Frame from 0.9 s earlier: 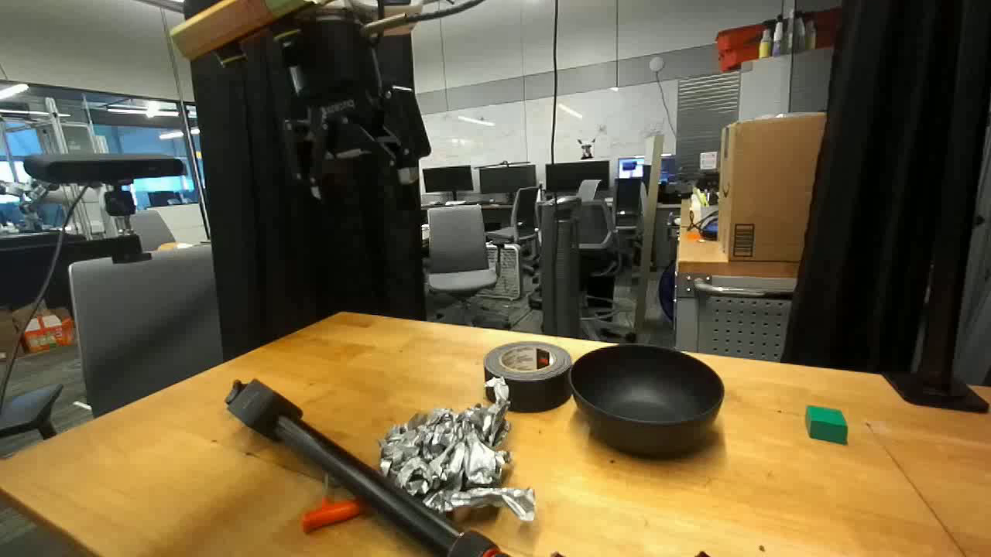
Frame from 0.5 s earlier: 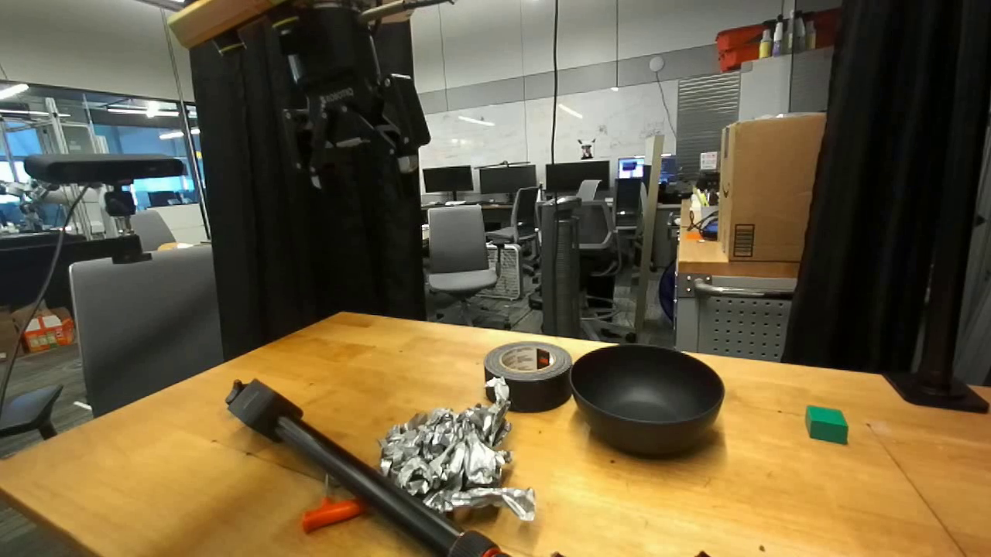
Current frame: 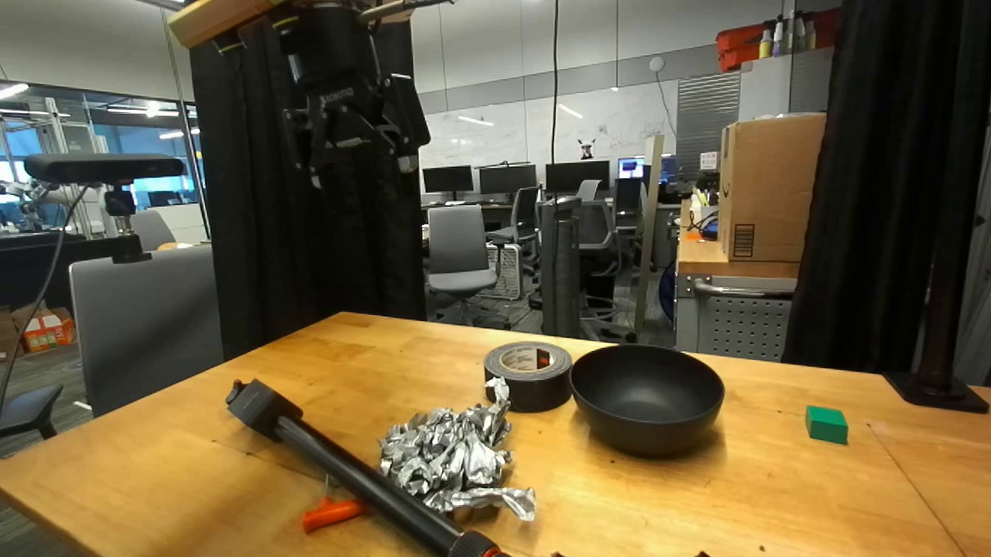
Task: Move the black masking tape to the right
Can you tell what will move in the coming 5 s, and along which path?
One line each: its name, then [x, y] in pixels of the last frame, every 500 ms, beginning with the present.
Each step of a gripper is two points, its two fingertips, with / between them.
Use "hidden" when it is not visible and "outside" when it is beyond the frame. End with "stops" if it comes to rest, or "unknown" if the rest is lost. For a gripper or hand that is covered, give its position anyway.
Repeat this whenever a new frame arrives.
gripper: [408, 198]/[343, 209] [408, 198]/[343, 209] [421, 199]/[355, 214] [514, 170]/[452, 199] [517, 191]/[458, 206] [523, 222]/[464, 229] [527, 276]/[469, 280] [523, 299]/[466, 301] [529, 321]/[472, 323] [528, 348]/[470, 348] [528, 358]/[470, 358]

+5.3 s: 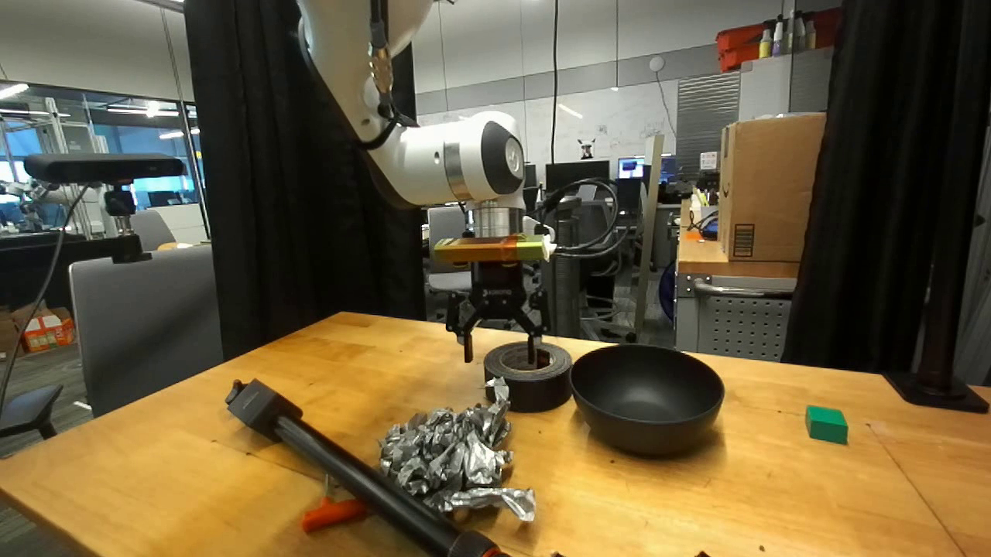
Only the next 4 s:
black tape roll: [528, 376] [528, 376] [525, 377] [498, 378] [442, 370] [412, 366] stops
gripper: [530, 363]/[471, 362] [530, 373]/[472, 372] [517, 380]/[483, 379] [478, 375]/[459, 375] [419, 369]/[400, 370] [387, 365]/[368, 369] [389, 364]/[369, 368] [391, 349]/[343, 360] [391, 348]/[342, 360]

